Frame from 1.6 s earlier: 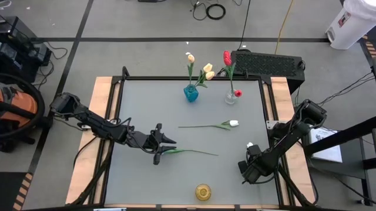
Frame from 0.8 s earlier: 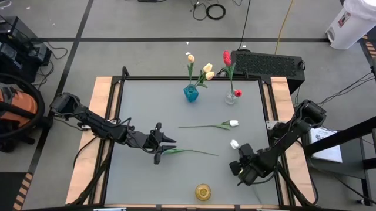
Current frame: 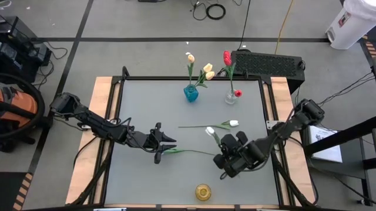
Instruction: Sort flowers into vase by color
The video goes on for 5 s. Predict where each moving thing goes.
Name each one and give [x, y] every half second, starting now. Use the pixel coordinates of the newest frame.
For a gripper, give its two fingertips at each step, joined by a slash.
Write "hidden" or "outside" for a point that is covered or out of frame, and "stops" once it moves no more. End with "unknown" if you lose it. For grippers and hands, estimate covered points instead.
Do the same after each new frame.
white tulip: [220, 148] [205, 145] [194, 146] [193, 159] [185, 152] [182, 153] [179, 154] [176, 154] [185, 165] [209, 168] [216, 178]
robot's left gripper: [176, 142]/[176, 146] [176, 141]/[176, 145] [177, 146]/[177, 151] [172, 154]/[170, 160] [170, 153]/[169, 158] [171, 153]/[169, 159] [171, 153]/[169, 159] [171, 153]/[169, 159] [172, 154]/[170, 160] [173, 155]/[171, 160] [175, 156]/[173, 161]
robot's right gripper: [220, 145]/[220, 145] [204, 135]/[204, 135] [191, 143]/[191, 143] [188, 160]/[188, 160] [180, 151]/[180, 151] [173, 158]/[173, 158] [170, 158]/[170, 158] [170, 156]/[170, 156] [180, 160]/[180, 160] [206, 167]/[206, 167] [217, 177]/[217, 177]

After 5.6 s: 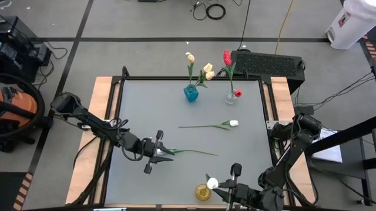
white tulip: [211, 182] [208, 184] [206, 184] [204, 183] [204, 184] [203, 186] [201, 195] [198, 203] [197, 207] stops
robot's right gripper: [207, 184]/[207, 184] [206, 188]/[206, 188] [205, 186]/[205, 186] [204, 184]/[204, 184] [203, 188]/[203, 187] [203, 189]/[203, 185] [203, 193]/[204, 183] [204, 194]/[205, 183] [215, 163]/[221, 154] [224, 136]/[232, 127] [239, 121]/[245, 113]

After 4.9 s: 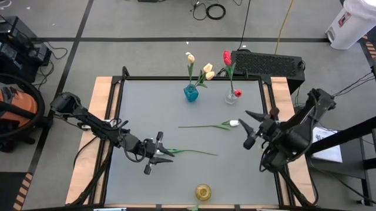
robot's left gripper: [174, 157]/[173, 162] [175, 155]/[173, 160] [177, 125]/[178, 129] [177, 115]/[179, 119] [177, 116]/[179, 120] [178, 119]/[180, 123] [178, 119]/[180, 124] stops
robot's right gripper: [239, 119]/[246, 112] [237, 125]/[242, 120] [239, 131]/[242, 124] [229, 129]/[231, 122] [227, 126]/[229, 118] [227, 123]/[228, 116] [227, 127]/[227, 120] [225, 126]/[226, 119] [224, 125]/[225, 119] [227, 126]/[227, 120] [227, 127]/[227, 121]

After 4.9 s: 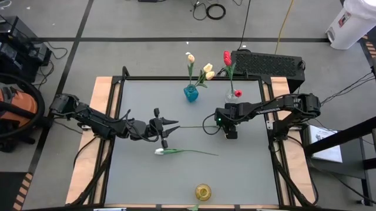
white tulip: [212, 125] [212, 125] [212, 127] [211, 127] [214, 128] [214, 129] [214, 131] [210, 134] [202, 137] [184, 138] [174, 136]
robot's left gripper: [179, 122]/[180, 127] [179, 122]/[180, 127] [179, 123]/[180, 127] [179, 123]/[180, 127] [179, 122]/[180, 127] [179, 122]/[180, 127] [179, 122]/[180, 127] [178, 127]/[178, 131] [180, 128]/[180, 133] [176, 129]/[175, 134] [175, 130]/[175, 135]
robot's right gripper: [226, 126]/[226, 121] [227, 129]/[227, 123] [227, 129]/[227, 124] [229, 127]/[229, 127] [232, 129]/[232, 129] [232, 132]/[232, 132] [233, 136]/[233, 136] [233, 139]/[233, 139] [222, 137]/[222, 137] [207, 133]/[207, 133] [195, 129]/[195, 129]

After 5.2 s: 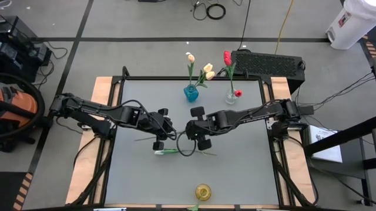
white tulip: [171, 135] [168, 135] [168, 134] [169, 131] [169, 131] [171, 130] [177, 130] [185, 131] [186, 131] [189, 124] [197, 122]
robot's left gripper: [175, 131]/[175, 135] [175, 131]/[175, 136] [175, 132]/[175, 135] [174, 133]/[174, 133] [174, 131]/[174, 132] [174, 130]/[174, 131] [182, 131]/[182, 132] [189, 132]/[189, 133] [189, 133]/[189, 133] [191, 124]/[191, 125] [199, 124]/[198, 125]
robot's right gripper: [193, 128]/[193, 128] [189, 129]/[189, 128] [188, 129]/[188, 129] [188, 129]/[188, 129] [188, 131]/[188, 128] [188, 131]/[188, 124] [199, 135]/[199, 127] [224, 138]/[225, 129] [234, 138]/[237, 131] [235, 137]/[238, 132] [231, 134]/[235, 129]

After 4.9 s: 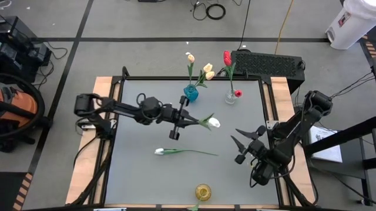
white tulip: [196, 121] [199, 125] [199, 126] [200, 126] [202, 128] [204, 129] [204, 128] [207, 127] [217, 134] [224, 148] [223, 156]
robot's left gripper: [198, 123]/[198, 123] [199, 126]/[199, 127] [199, 126]/[199, 126] [199, 126]/[199, 127] [198, 130]/[197, 130] [198, 130]/[197, 131] [198, 130]/[198, 131] [203, 125]/[201, 130] [203, 123]/[201, 127] [191, 118]/[190, 123] [178, 129]/[177, 134]
robot's right gripper: [232, 135]/[236, 130] [227, 127]/[232, 123] [210, 131]/[213, 124] [202, 134]/[205, 126] [199, 132]/[201, 124] [199, 130]/[201, 124] [200, 127]/[201, 127] [203, 125]/[203, 125] [219, 129]/[219, 129] [226, 144]/[226, 144] [224, 158]/[224, 158]

